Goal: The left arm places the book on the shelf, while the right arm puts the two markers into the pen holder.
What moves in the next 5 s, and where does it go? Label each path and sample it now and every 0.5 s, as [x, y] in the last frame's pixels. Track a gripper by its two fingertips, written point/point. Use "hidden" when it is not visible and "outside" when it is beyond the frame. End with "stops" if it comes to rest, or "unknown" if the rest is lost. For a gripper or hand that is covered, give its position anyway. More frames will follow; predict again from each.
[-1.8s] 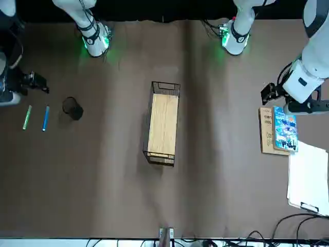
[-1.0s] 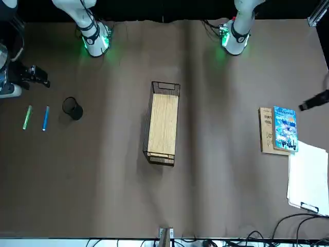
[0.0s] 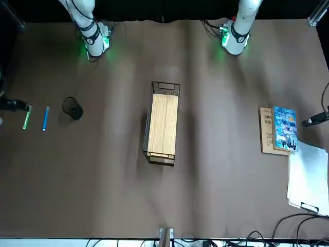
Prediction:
blue marker: [46, 118] [46, 118] [46, 118] [46, 118] [46, 119] [47, 115] [53, 108] [61, 107] [68, 110] [70, 110] [72, 111]
blue illustrated book: [285, 129] [285, 129] [285, 129] [285, 129] [283, 130] [283, 130] [288, 133] [293, 135] [284, 135] [253, 132] [222, 129]
left gripper: [29, 111]/[30, 108] [44, 120]/[44, 116] [46, 120]/[45, 116] [48, 124]/[48, 120] [48, 125]/[48, 122] [49, 123]/[49, 120] [53, 116]/[54, 112] [59, 113]/[60, 109] [60, 115]/[62, 110] [48, 116]/[50, 110] [35, 117]/[38, 111]
right gripper: [303, 122]/[306, 126] [297, 127]/[300, 130] [295, 129]/[298, 132] [292, 131]/[295, 133] [291, 131]/[294, 133] [292, 131]/[295, 133] [299, 130]/[301, 132] [304, 129]/[306, 131] [298, 129]/[299, 131] [267, 129]/[268, 131] [236, 129]/[237, 131]

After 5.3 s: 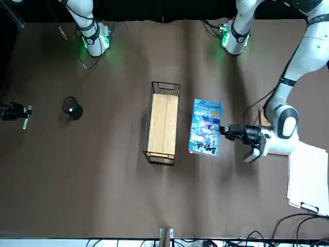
green marker: [27, 117] [27, 117] [27, 117] [27, 117] [31, 117] [43, 115] [54, 106] [58, 106] [61, 108] [63, 109] [60, 108]
blue illustrated book: [206, 128] [189, 131] [179, 131] [170, 131] [167, 130] stops
left gripper: [29, 117]/[31, 111] [16, 122]/[16, 119] [26, 126]/[26, 123] [28, 125]/[28, 122] [32, 125]/[32, 123] [44, 124]/[44, 121] [54, 114]/[55, 111] [56, 112]/[57, 108] [56, 114]/[59, 108] [58, 115]/[60, 109] [55, 113]/[56, 108]
right gripper: [220, 129]/[220, 131] [202, 131]/[203, 133] [193, 132]/[194, 134] [183, 130]/[184, 132] [179, 128]/[181, 131] [178, 126]/[179, 132] [180, 127]/[181, 134] [188, 130]/[190, 137] [207, 133]/[209, 137] [230, 129]/[233, 130] [246, 131]/[247, 133]

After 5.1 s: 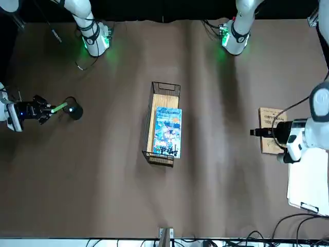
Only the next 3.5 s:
green marker: [60, 108] [62, 108] [71, 112] stops
left gripper: [54, 112]/[56, 107] [56, 112]/[56, 106] [55, 112]/[53, 105] [46, 110]/[45, 104] [49, 107]/[50, 103] [60, 103]/[60, 100] [58, 98]/[58, 94] [59, 91]/[60, 87]
right gripper: [250, 132]/[251, 134] [265, 119]/[267, 121] [270, 109]/[272, 111] [265, 109]/[266, 111] stops

